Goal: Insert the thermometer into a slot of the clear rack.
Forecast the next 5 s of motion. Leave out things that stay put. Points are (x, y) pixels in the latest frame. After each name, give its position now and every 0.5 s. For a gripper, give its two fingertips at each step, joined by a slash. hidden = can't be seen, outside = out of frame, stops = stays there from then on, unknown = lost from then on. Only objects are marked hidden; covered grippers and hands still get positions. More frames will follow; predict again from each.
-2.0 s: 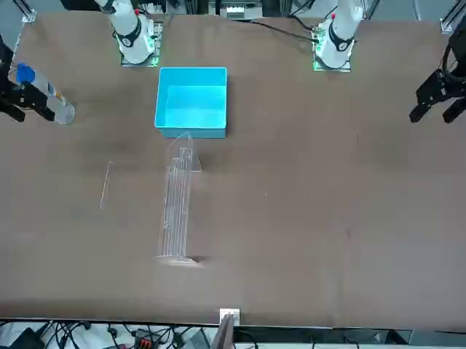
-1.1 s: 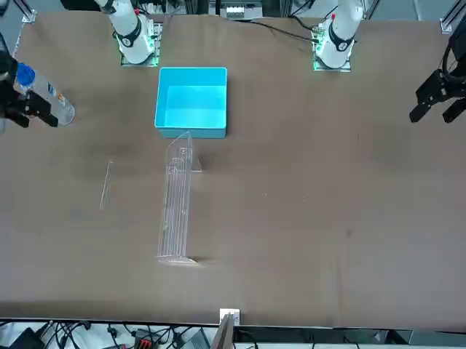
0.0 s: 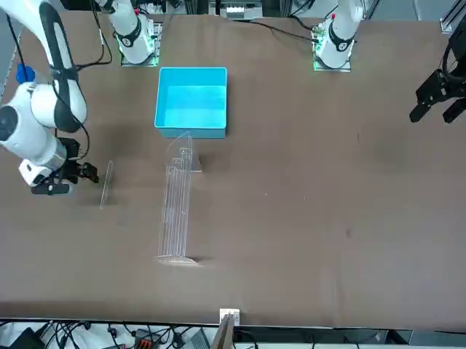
thin clear glass thermometer: (106, 185) (106, 185) (106, 185) (106, 185) (106, 185) (106, 185) (107, 187) (105, 188) (115, 189) (133, 192) (146, 196)
left gripper: (97, 181)/(76, 182) (103, 184)/(84, 185) (109, 187)/(92, 186) (114, 191)/(97, 189) (114, 192)/(98, 189) (112, 191)/(103, 190) (111, 194)/(104, 192) (109, 195)/(102, 194) (120, 196)/(112, 195) (137, 200)/(130, 198) (149, 205)/(142, 203)

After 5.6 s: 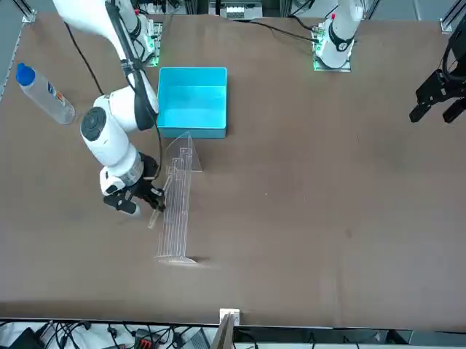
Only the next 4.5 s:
thin clear glass thermometer: (161, 201) (165, 201) (168, 201) stops
left gripper: (163, 210)/(157, 208) (169, 210)/(162, 207) (173, 209)/(165, 207) (173, 209)/(166, 207) (174, 209)/(165, 206) (166, 205)/(155, 202) (151, 197)/(136, 194) (136, 189)/(118, 187) (115, 173)/(93, 171) (87, 149)/(61, 148)

